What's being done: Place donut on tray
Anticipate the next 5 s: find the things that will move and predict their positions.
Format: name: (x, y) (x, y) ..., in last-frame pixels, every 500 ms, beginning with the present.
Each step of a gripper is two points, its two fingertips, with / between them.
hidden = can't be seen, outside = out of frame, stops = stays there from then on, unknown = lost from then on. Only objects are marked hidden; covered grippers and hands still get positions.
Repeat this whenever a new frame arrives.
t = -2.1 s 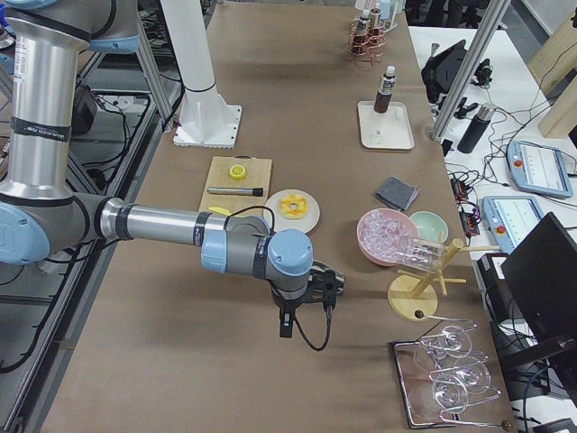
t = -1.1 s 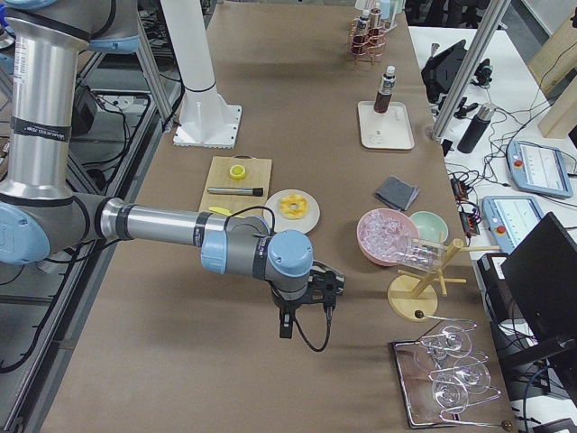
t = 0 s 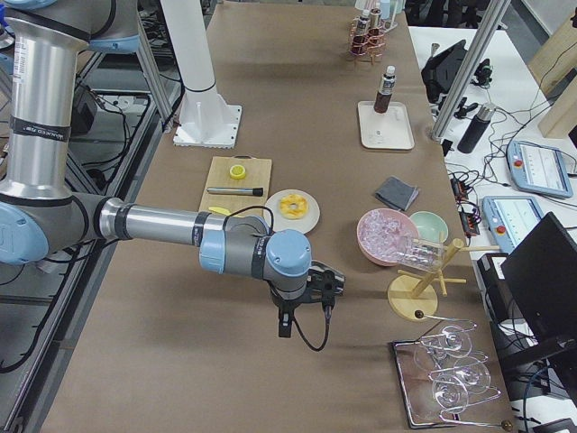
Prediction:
black robot gripper: (281, 336)/(288, 336) (282, 335)/(289, 335) (283, 334)/(290, 334) (283, 332)/(291, 332) (283, 332)/(290, 332) (282, 333)/(289, 333) (285, 323)/(292, 323) (287, 313)/(294, 313) (293, 275)/(300, 276) (295, 255)/(301, 255) (296, 239)/(301, 240)

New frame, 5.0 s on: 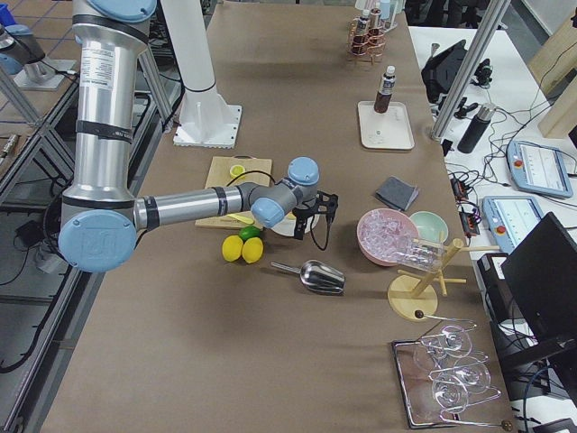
yellow glazed donut: (293, 207) hidden hidden hidden hidden (321, 200) (346, 171) (372, 142) (389, 122) stops
round white plate: (292, 212) (292, 212) (293, 212) (298, 212) (303, 212) (313, 205) (338, 174) (364, 143) (382, 122) stops
black robot gripper: (296, 238)/(301, 239) (297, 241)/(303, 242) (298, 243)/(304, 244) (298, 241)/(303, 242) (297, 238)/(302, 240) (302, 228)/(307, 230) (322, 195)/(327, 197) (343, 161)/(348, 163) (357, 138)/(361, 140) (356, 136)/(361, 137) (356, 133)/(360, 135)

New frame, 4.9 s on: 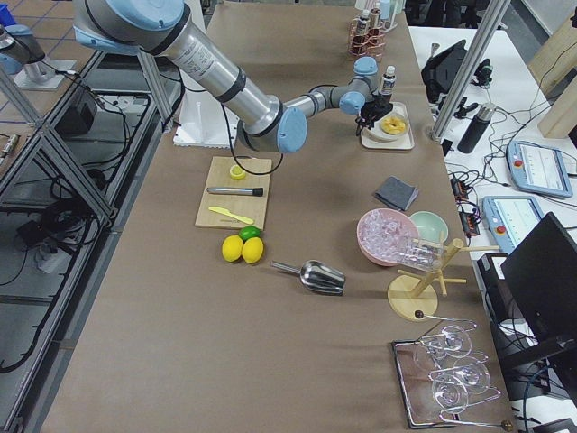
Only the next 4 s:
black robot gripper: (356, 133)/(361, 135) (355, 131)/(359, 133) (345, 145)/(350, 147) (329, 177)/(335, 179) (310, 231)/(316, 232) (297, 277)/(303, 278) (283, 323)/(290, 323) (285, 328)/(292, 328) (287, 329)/(294, 329)

